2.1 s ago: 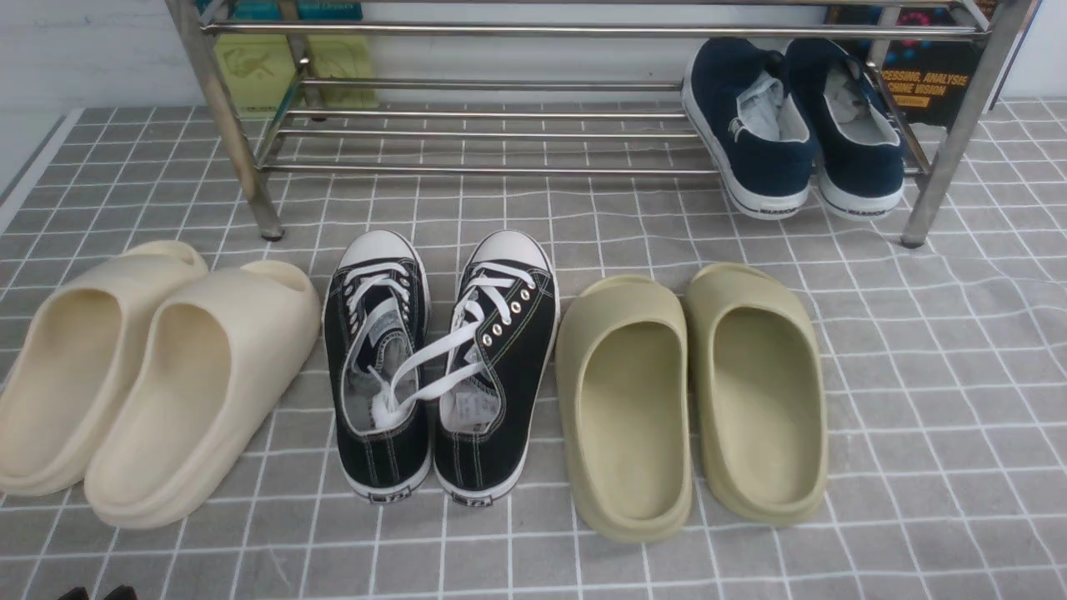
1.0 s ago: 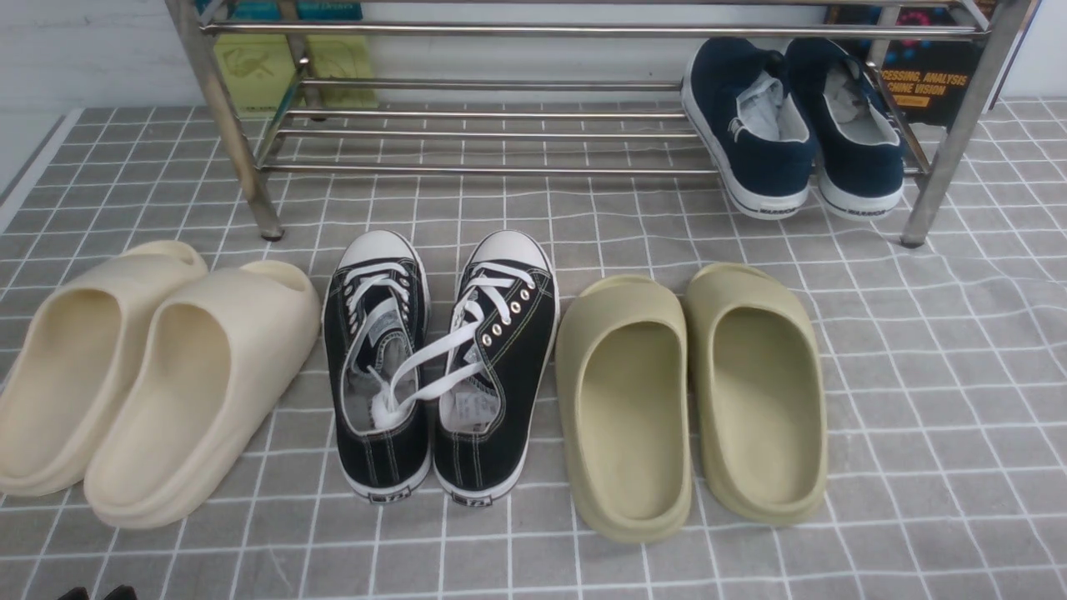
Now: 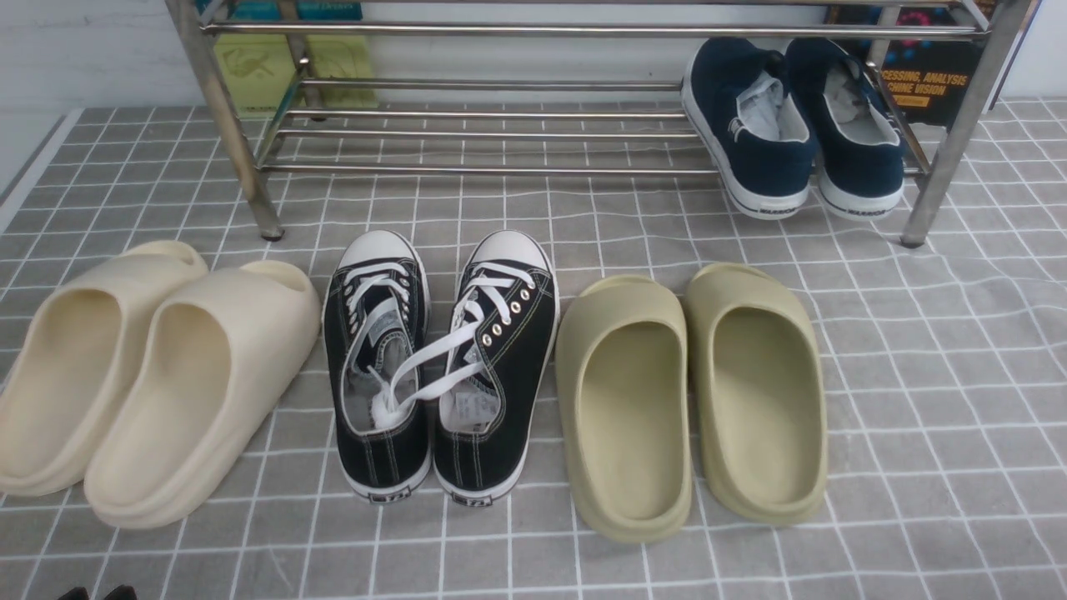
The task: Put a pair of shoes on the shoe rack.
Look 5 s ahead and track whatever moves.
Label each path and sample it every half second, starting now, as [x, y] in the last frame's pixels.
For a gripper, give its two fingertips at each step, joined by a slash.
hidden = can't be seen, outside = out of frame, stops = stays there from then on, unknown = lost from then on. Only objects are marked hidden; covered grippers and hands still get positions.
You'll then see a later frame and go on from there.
black lace-up sneaker: [380, 365] [380, 365] [380, 365] [380, 365] [380, 365] [371, 367] [383, 295] [410, 173] [408, 116] [402, 104] [402, 123]
robot's left gripper: outside [48, 532]/[92, 530] outside [96, 397]/[96, 397] [302, 399]/[321, 392] [358, 392]/[365, 390] [345, 215]/[345, 215] [396, 156]/[396, 156] [390, 101]/[390, 101] [368, 96]/[401, 86] [447, 222]/[503, 220]

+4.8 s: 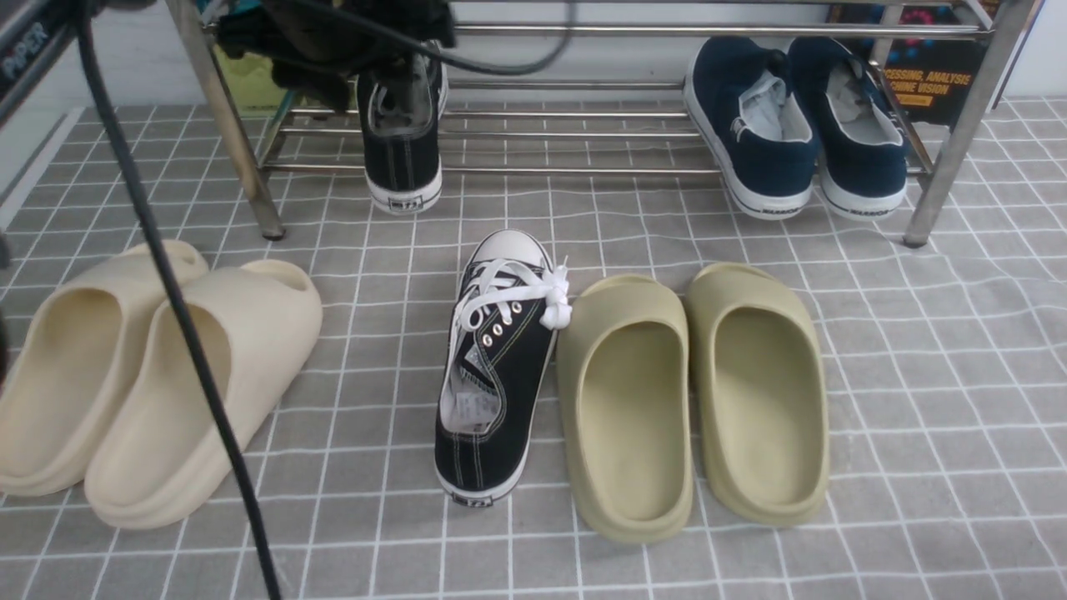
black lace-up sneaker: [493, 367] [493, 367] [520, 290] [534, 163] [515, 116] [522, 130] stops
robot's left gripper: [382, 105]/[439, 97] [447, 378]/[501, 378] [487, 347]/[487, 347] [511, 188]/[511, 188] [507, 136]/[508, 135] [489, 92]/[523, 76] [446, 102]/[446, 102] [355, 51]/[356, 51] [193, 185]/[194, 185] [106, 265]/[106, 265] outside

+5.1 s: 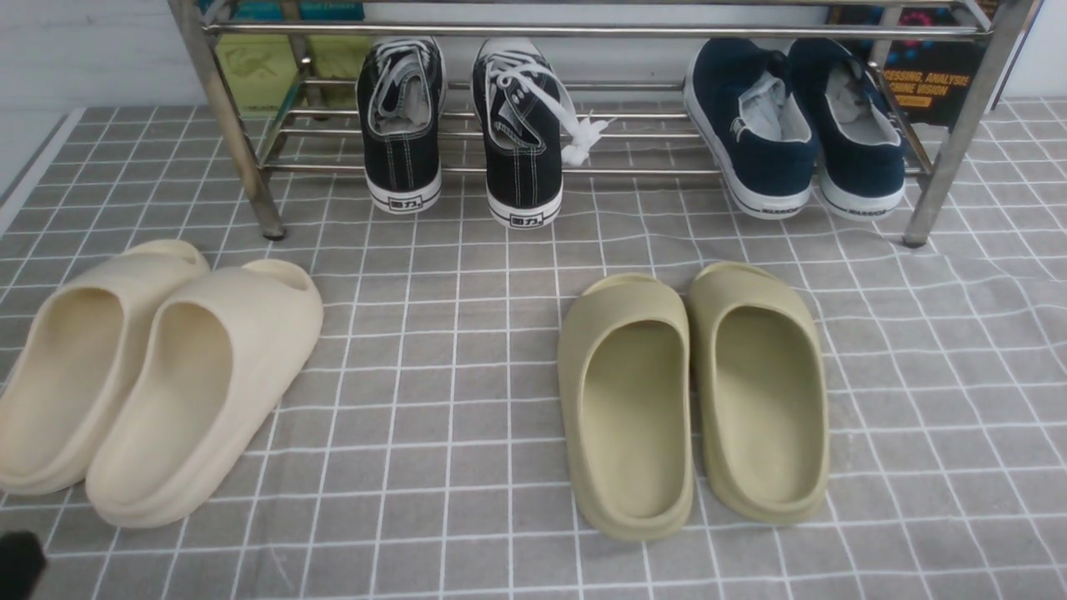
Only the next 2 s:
robot's left gripper: [20, 546]/[20, 546] outside stops

